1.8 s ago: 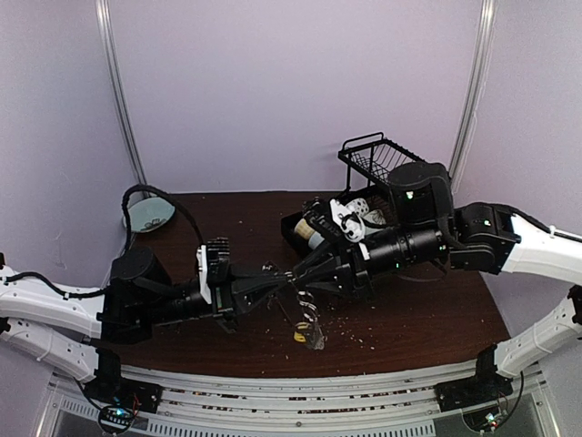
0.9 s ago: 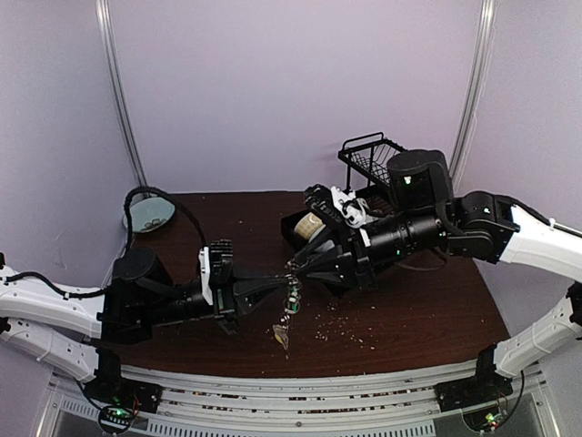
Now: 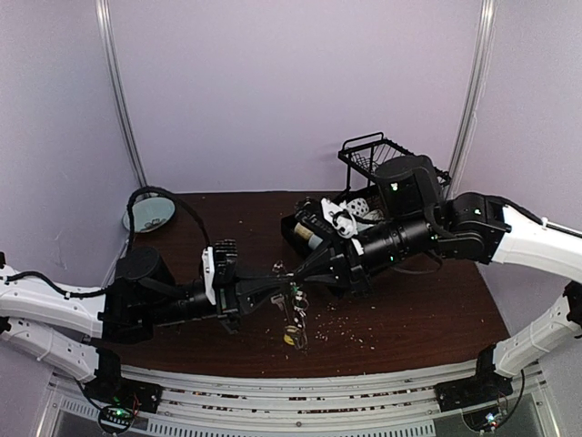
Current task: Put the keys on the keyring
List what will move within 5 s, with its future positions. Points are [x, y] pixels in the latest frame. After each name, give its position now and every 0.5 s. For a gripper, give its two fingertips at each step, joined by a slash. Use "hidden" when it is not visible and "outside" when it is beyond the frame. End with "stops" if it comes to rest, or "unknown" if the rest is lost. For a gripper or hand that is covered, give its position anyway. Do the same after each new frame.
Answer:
large metal keyring plate: [289, 299] [288, 271] [285, 260] [282, 265] [283, 268] [282, 265] [280, 261] [277, 264] [278, 266] [285, 273] [289, 263]
green key tag: [297, 297] [292, 270] [289, 259] [288, 264] [287, 268] [286, 265] [286, 259] [285, 265] [288, 278] [291, 277] [287, 256]
key with yellow tag: [291, 337] hidden hidden hidden hidden hidden hidden [311, 272] [307, 277] [310, 276] [322, 265]
left gripper: [290, 278]/[290, 281] [272, 254]/[287, 278] [265, 245]/[284, 272] [265, 248]/[279, 267] [249, 253]/[264, 284] [250, 264]/[260, 287] [257, 276]/[262, 283] [257, 269]/[258, 273] [253, 269]/[254, 275] [239, 260]/[244, 270] [265, 268]/[274, 281]
right gripper: [293, 274]/[295, 280] [294, 255]/[298, 261] [294, 248]/[299, 255] [293, 252]/[298, 260] [294, 254]/[299, 261] [294, 251]/[300, 258] [295, 247]/[300, 254] [295, 251]/[301, 258] [298, 258]/[303, 264] [298, 258]/[302, 265] [290, 242]/[293, 249]

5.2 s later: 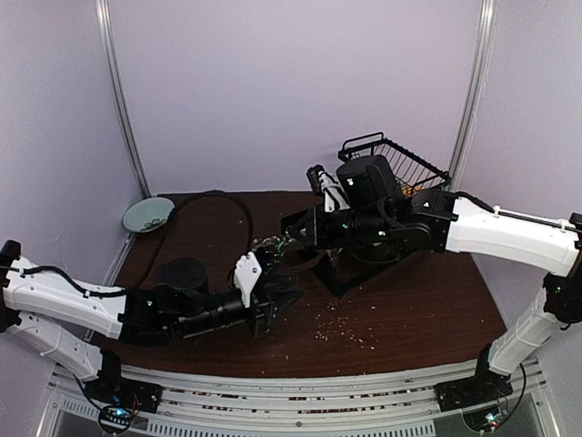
large metal keyring plate: [287, 254] [283, 249] [282, 247] [283, 251] [281, 252] [282, 252] [281, 249] [282, 252] [285, 264] [289, 276] [289, 282]
green key tag: [284, 243] [271, 239] [271, 242] [269, 250] [267, 254] [268, 255] [265, 248] [265, 248] [269, 261] [273, 275] [292, 282]
key with yellow tag: [331, 259] [302, 277] [306, 270] [304, 267] [309, 275] [310, 271] [308, 267] [309, 270] [313, 287] [316, 305] [326, 301]
left gripper: [294, 280]/[303, 293] [277, 248]/[286, 262] [270, 249]/[279, 259] [269, 252]/[278, 271] [262, 250]/[275, 272] [265, 249]/[275, 266] [266, 247]/[273, 256] [265, 248]/[270, 256] [263, 253]/[271, 269] [261, 259]/[272, 282] [250, 275]/[264, 296]
right gripper: [286, 232]/[287, 239] [279, 231]/[281, 237] [278, 232]/[280, 237] [276, 231]/[278, 236] [275, 231]/[276, 237] [274, 232]/[276, 237] [275, 233]/[277, 238] [279, 240]/[281, 245] [285, 252]/[287, 257] [290, 265]/[293, 270] [300, 269]/[303, 274]

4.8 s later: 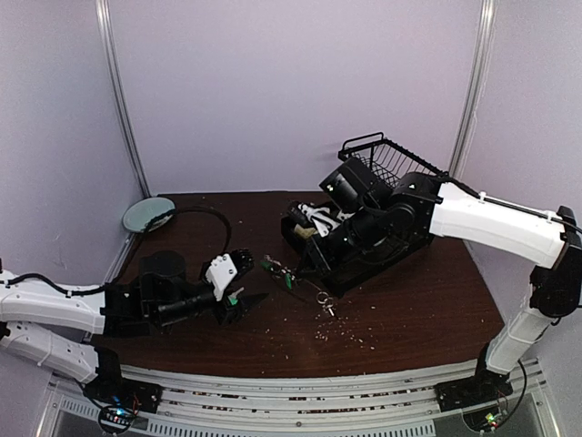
large metal keyring plate: [293, 280] [282, 285] [288, 280] [291, 278] [282, 274] [261, 259] [231, 263] [202, 267] [194, 268] stops
green key tag: [288, 281] [297, 282] [298, 283] [298, 284] [290, 282] [277, 270] hidden hidden [216, 259] hidden hidden
key with yellow tag: [327, 307] [325, 290] [330, 286] [330, 283] [314, 275] [293, 255] hidden hidden hidden hidden hidden
left gripper: [252, 267]/[268, 295] [247, 288]/[256, 298] [258, 288]/[264, 294] [263, 288]/[266, 292] [255, 285]/[257, 289] [243, 272]/[245, 278] [221, 279]/[220, 289] [199, 285]/[196, 300] [226, 273]/[215, 294] [229, 278]/[217, 299] [232, 283]/[219, 302]
right gripper: [296, 271]/[300, 276] [305, 264]/[309, 270] [306, 266]/[309, 271] [305, 268]/[309, 274] [305, 263]/[310, 269] [312, 242]/[319, 250] [319, 243]/[326, 250] [326, 244]/[332, 251] [326, 243]/[331, 251] [326, 245]/[331, 252] [326, 248]/[331, 254]

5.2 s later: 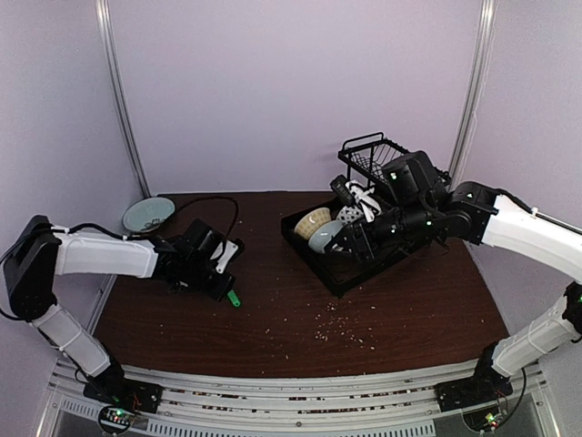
key with green tag: [233, 297] [266, 277] [282, 263] [284, 265] [281, 266] [291, 258] [310, 254] [313, 259] stops
left gripper: [230, 288]/[226, 293] [273, 261]/[273, 264] [284, 250]/[284, 254] [287, 247]/[287, 250] [287, 248]/[287, 252] [242, 210]/[264, 229] [206, 227]/[207, 240] [188, 243]/[184, 258] [188, 244]/[184, 254] stops
right gripper: [326, 248]/[331, 254] [308, 237]/[308, 248] [296, 242]/[297, 254] [288, 250]/[289, 260] [285, 252]/[287, 257] [293, 247]/[295, 252] [311, 240]/[313, 245] [315, 246]/[317, 251] stops

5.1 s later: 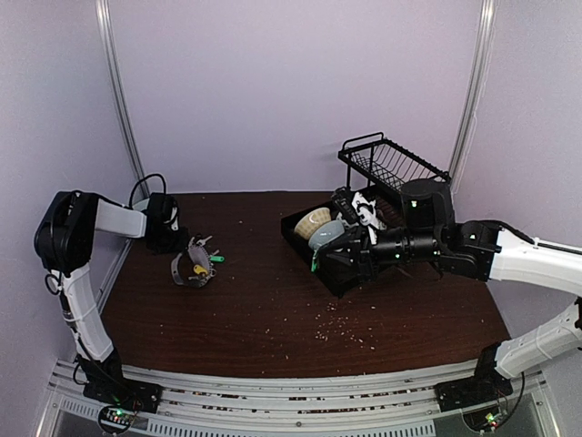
large metal keyring plate: [194, 265] [218, 276] [246, 314] [265, 327] stops
key with green tag: [315, 259] [320, 252] [331, 256] [343, 260] [348, 266] [353, 275] [359, 285] [358, 292] [350, 291] [337, 287] [327, 289]
green key tag: [216, 259] [240, 282] hidden hidden hidden hidden hidden hidden [245, 289] stops
key with yellow tag: [199, 271] [216, 306] hidden hidden hidden hidden hidden hidden [227, 308] stops
left gripper: [187, 244]/[184, 252] [222, 244]/[218, 251] [263, 302]/[257, 310] [277, 336]/[270, 346] [282, 340]/[274, 351] [287, 340]/[279, 350] [292, 339]/[283, 348] [275, 327]/[258, 341] [248, 300]/[236, 316] [234, 304]/[225, 317] [244, 328]/[238, 339]
right gripper: [316, 249]/[318, 253] [323, 243]/[325, 248] [334, 247]/[336, 251] [346, 251]/[348, 255] [352, 258]/[353, 263] [357, 268]/[359, 273] [363, 279]/[365, 283] [364, 284]/[366, 288] [355, 284]/[356, 288] [342, 281]/[344, 285] [331, 282]/[333, 287]

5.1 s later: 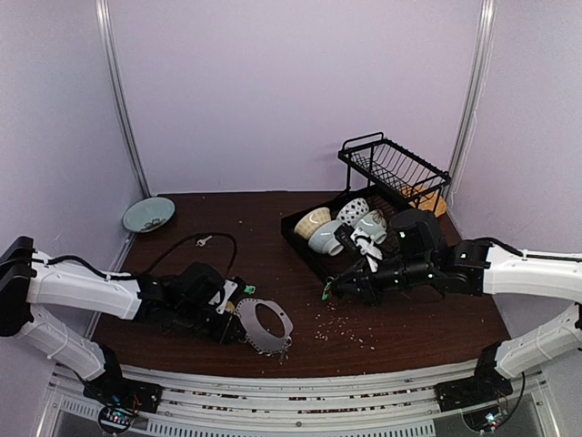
large metal keyring plate: [265, 327] [265, 327] [265, 327] [262, 314] [259, 302] [265, 301] [277, 309] stops
key with green tag: [326, 290] [326, 293] [325, 294] [325, 292] [326, 290] [334, 283] [347, 277] [348, 275] stops
key with yellow tag: [227, 308] [227, 308] [227, 308] hidden hidden hidden [298, 285] hidden hidden hidden hidden
left gripper: [246, 330]/[239, 341] [241, 332]/[232, 345] [244, 334]/[236, 345] [250, 332]/[244, 341] [257, 330]/[252, 336] [269, 333]/[263, 341] [280, 326]/[268, 340] [286, 305]/[276, 317] [306, 294]/[300, 302] [304, 301]/[297, 308] [304, 301]/[297, 309]
right gripper: [330, 282]/[332, 287] [328, 286]/[330, 290] [328, 287]/[330, 291] [329, 285]/[331, 289] [330, 283]/[332, 288] [337, 276]/[339, 281] [350, 270]/[352, 274] [352, 268]/[354, 273] stops

